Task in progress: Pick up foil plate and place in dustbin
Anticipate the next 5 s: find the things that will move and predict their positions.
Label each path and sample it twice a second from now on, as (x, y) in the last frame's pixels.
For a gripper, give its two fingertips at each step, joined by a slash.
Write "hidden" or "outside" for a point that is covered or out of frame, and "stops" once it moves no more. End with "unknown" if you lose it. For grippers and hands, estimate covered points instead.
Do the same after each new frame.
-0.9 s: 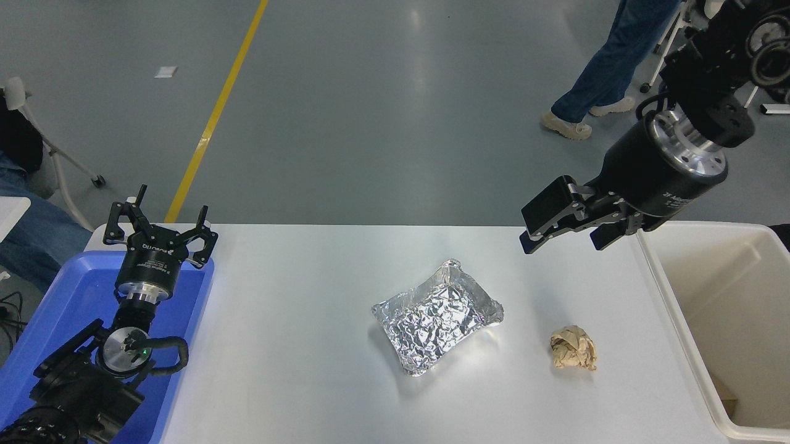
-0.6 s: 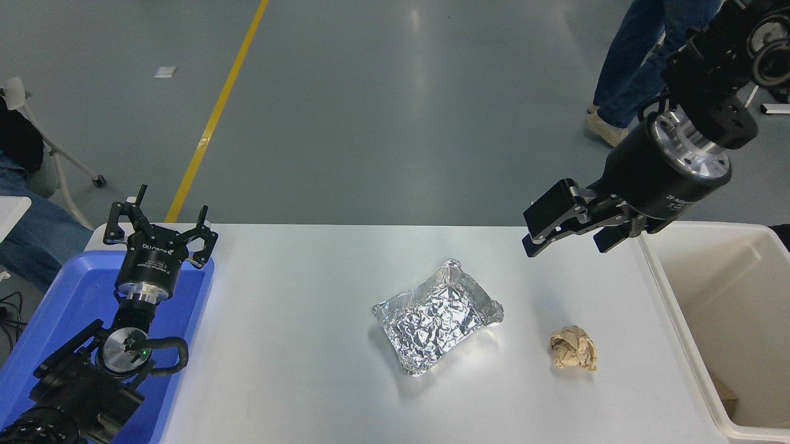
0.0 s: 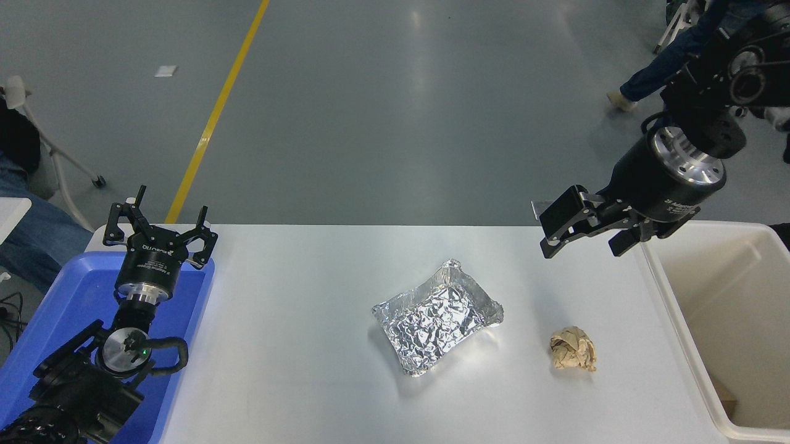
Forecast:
silver foil tray: (438, 317) (438, 317) (438, 317) (438, 317) (434, 306) (452, 286) (499, 249) (531, 203) (568, 174) (729, 218) (756, 290)
robot's right gripper: (554, 253)/(617, 252) (535, 262)/(590, 263) (467, 282)/(513, 282) (465, 291)/(496, 291) (484, 295)/(484, 295) (478, 286)/(478, 286) (578, 237)/(578, 237) (597, 176)/(597, 176) (648, 155)/(648, 155) outside outside

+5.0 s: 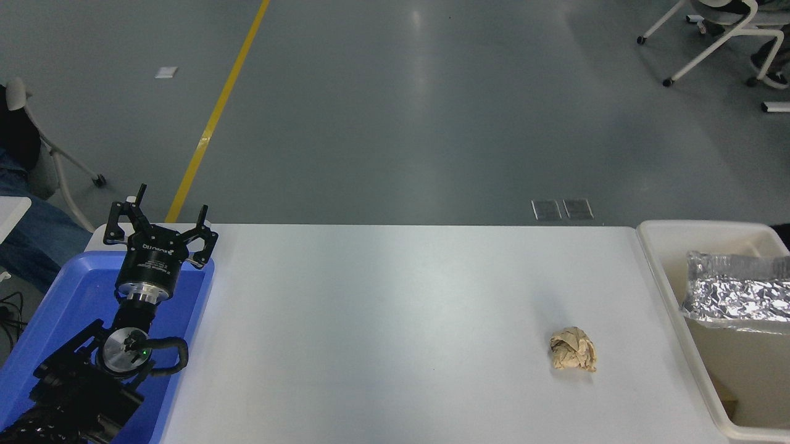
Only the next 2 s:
robot's right gripper: outside outside (773, 283)/outside (636, 232)/(694, 241) (540, 215)/(603, 214)

